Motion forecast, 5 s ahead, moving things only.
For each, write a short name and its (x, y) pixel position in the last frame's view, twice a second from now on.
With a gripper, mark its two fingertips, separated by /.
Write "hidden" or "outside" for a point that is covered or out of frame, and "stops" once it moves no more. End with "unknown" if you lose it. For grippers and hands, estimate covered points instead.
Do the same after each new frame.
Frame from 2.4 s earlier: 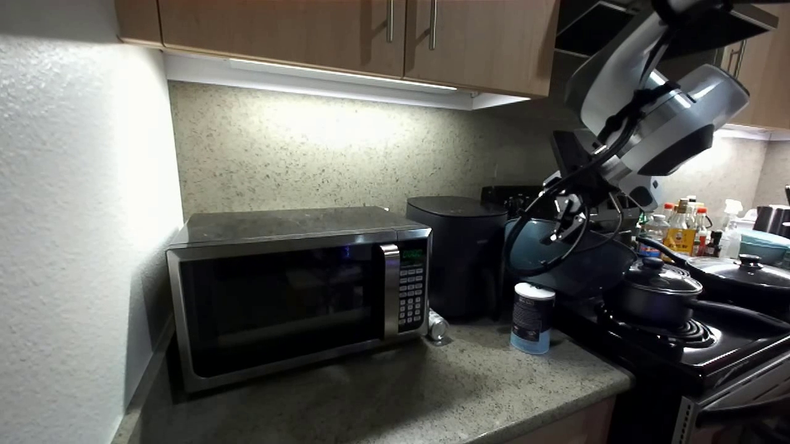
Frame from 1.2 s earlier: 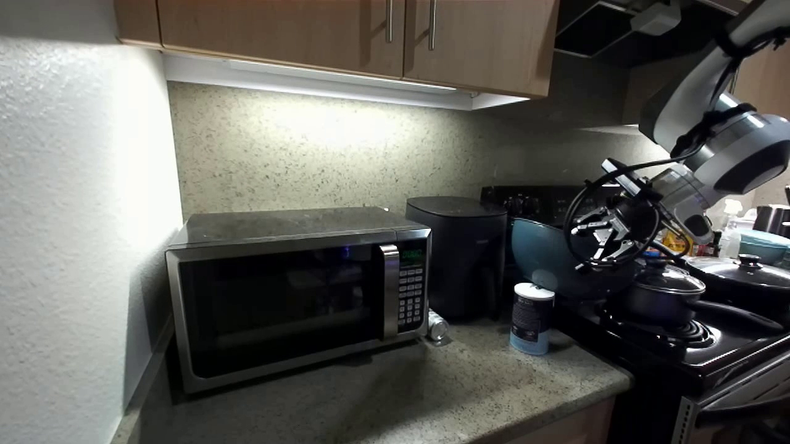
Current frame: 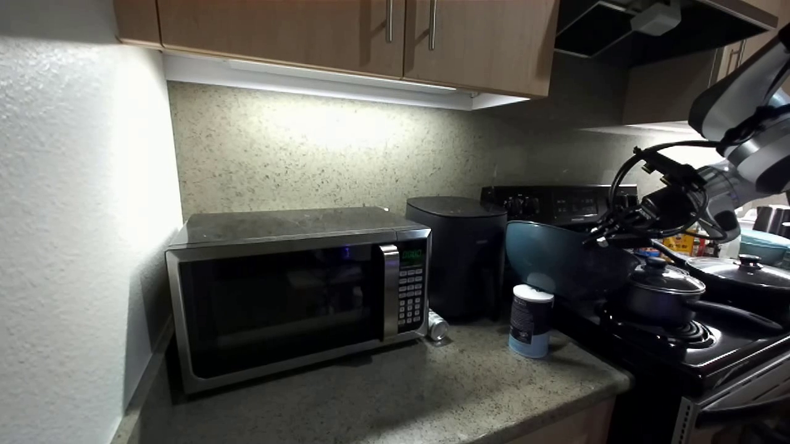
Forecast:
large blue bowl: (571, 259) (568, 239) (562, 217) (552, 192) (543, 166) (523, 173) (504, 180) (513, 167) (523, 155) (528, 149) (526, 156)
gripper: (585, 248)/(582, 245) (571, 244)/(570, 242) (562, 235)/(562, 232) (563, 230)/(562, 227) (548, 194)/(548, 191) (545, 173)/(545, 170) (523, 206)/(522, 203) (522, 218)/(520, 214) (546, 181)/(545, 177) (554, 175)/(553, 172) (549, 180)/(548, 176)

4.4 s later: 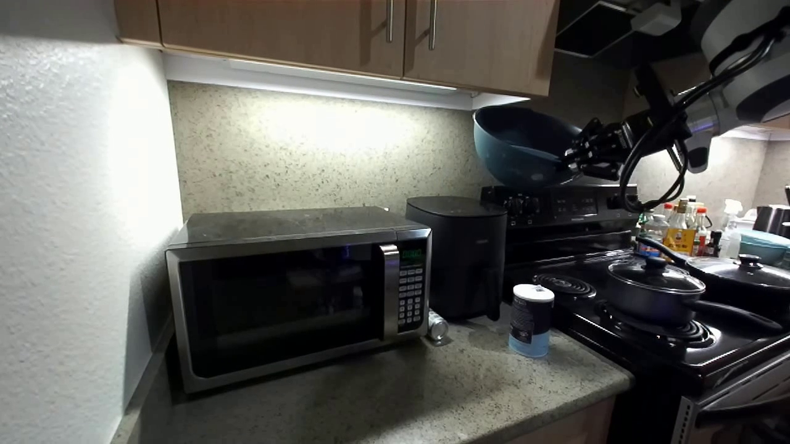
large blue bowl: (528, 148) (526, 154) (520, 162) (512, 171) (507, 176) (495, 159) (488, 147) (490, 165) (491, 176) (488, 164) (484, 170)
gripper: (555, 171)/(554, 168) (550, 181)/(549, 178) (548, 177)/(547, 174) (513, 227)/(512, 224) (515, 224)/(514, 221) (498, 196)/(498, 193) (491, 178)/(491, 174) (502, 206)/(501, 203) (502, 203)/(502, 200) (493, 179)/(494, 176) (490, 184)/(490, 181)

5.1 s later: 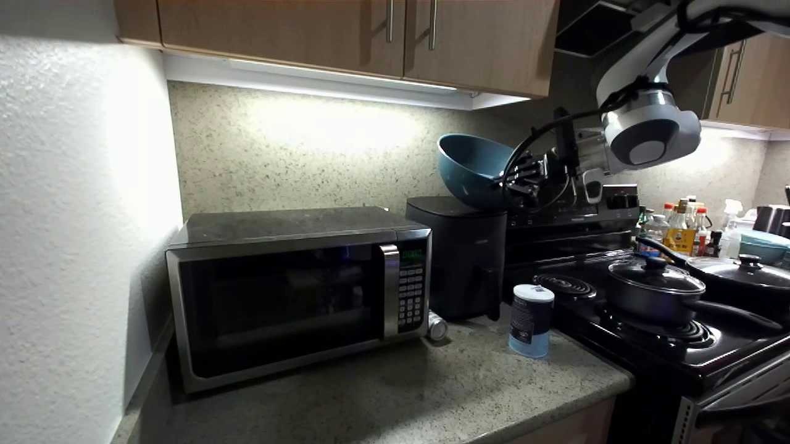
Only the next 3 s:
gripper: (490, 187)/(490, 185) (489, 191)/(489, 188) (490, 192)/(489, 175) (495, 195)/(492, 165) (495, 195)/(491, 164) (495, 195)/(491, 164) (506, 193)/(503, 157)

